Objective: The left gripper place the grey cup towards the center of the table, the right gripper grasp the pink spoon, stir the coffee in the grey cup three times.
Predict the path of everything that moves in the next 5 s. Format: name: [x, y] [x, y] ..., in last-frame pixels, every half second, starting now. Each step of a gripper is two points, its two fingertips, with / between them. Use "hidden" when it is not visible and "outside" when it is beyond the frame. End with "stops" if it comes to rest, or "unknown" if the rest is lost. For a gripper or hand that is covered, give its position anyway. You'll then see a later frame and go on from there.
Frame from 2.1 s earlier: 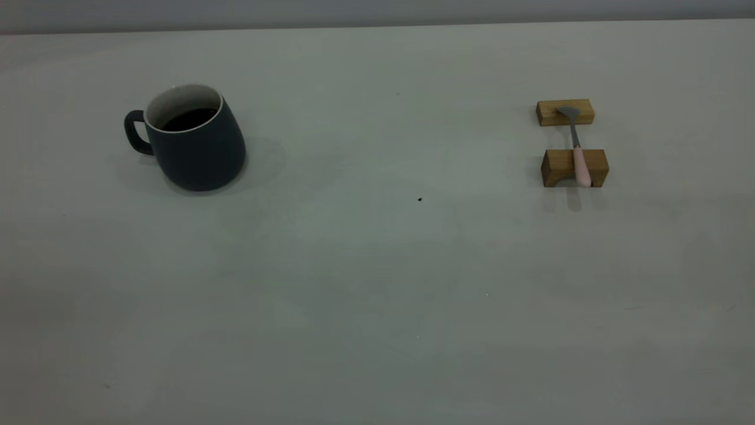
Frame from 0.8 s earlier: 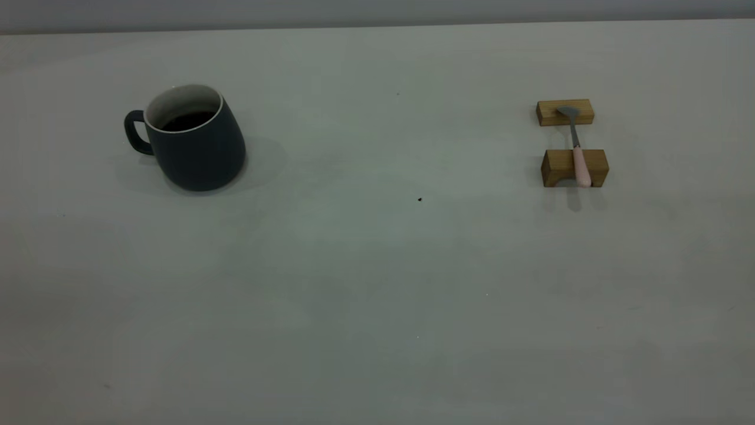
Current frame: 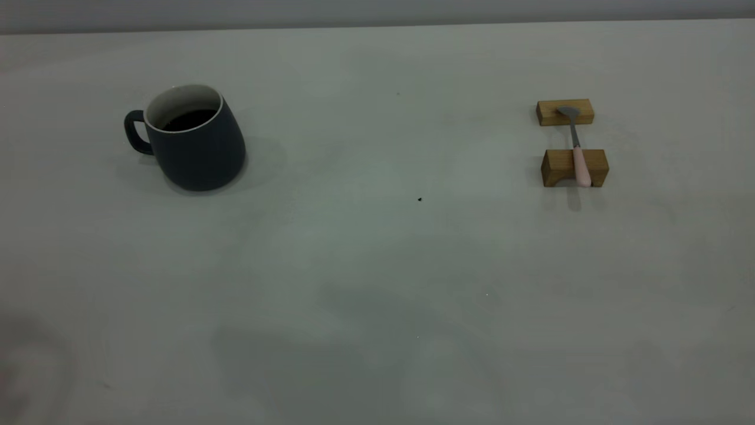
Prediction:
dark grey cup: [192, 137] [192, 137] [192, 137] [192, 137] [192, 137] [232, 146] [272, 154] [310, 161] [344, 164] [359, 165] [359, 165]
robot's left gripper: outside outside [49, 36]/[47, 82] [110, 78]/[93, 120] [133, 104]/[120, 135] [145, 112]/[139, 126] [203, 117]/[197, 131] [274, 127]/[269, 143] [305, 128]/[299, 144] [314, 115]/[303, 151] outside/[272, 45]

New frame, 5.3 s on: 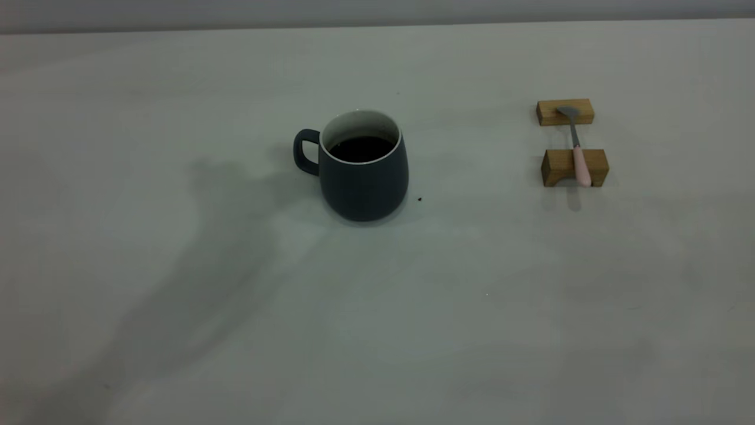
robot's right gripper: outside outside outside outside outside outside outside outside outside [742, 89]/outside [596, 175]/[652, 167]

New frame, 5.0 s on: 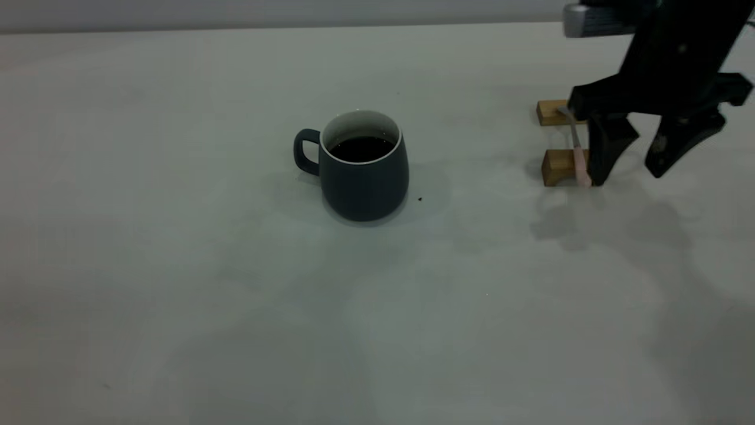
pink-handled spoon: [577, 148] [577, 148] [581, 148] [587, 140] [563, 60] [429, 37] [295, 14] [316, 74] [336, 135] [366, 131] [343, 116]
robot's right gripper: [596, 175]/[652, 167] [567, 174]/[615, 165] [574, 178]/[611, 169] [597, 168]/[608, 165] [580, 90]/[593, 87] [335, 58]/[351, 69] outside [282, 42]/[284, 55] [308, 99]/[307, 110] [345, 103]/[345, 113] [322, 78]/[322, 90]

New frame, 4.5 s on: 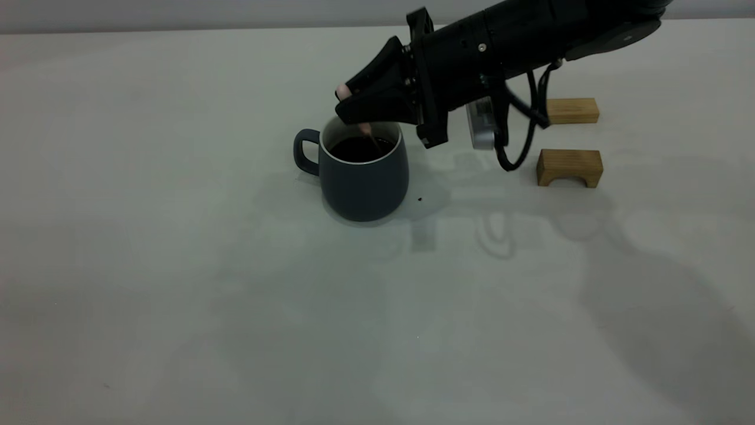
pink-handled spoon: [367, 131] [344, 116] [360, 130] [357, 117] [353, 138] [362, 130] [366, 151] [335, 148] stops
robot's right gripper: [345, 104]/[345, 115] [322, 78]/[322, 89] [345, 99]/[346, 109] [325, 74]/[325, 87] [348, 114]/[350, 125] [333, 97]/[334, 109] [349, 129]/[353, 142] [336, 113]/[357, 167] outside/[423, 42] outside outside

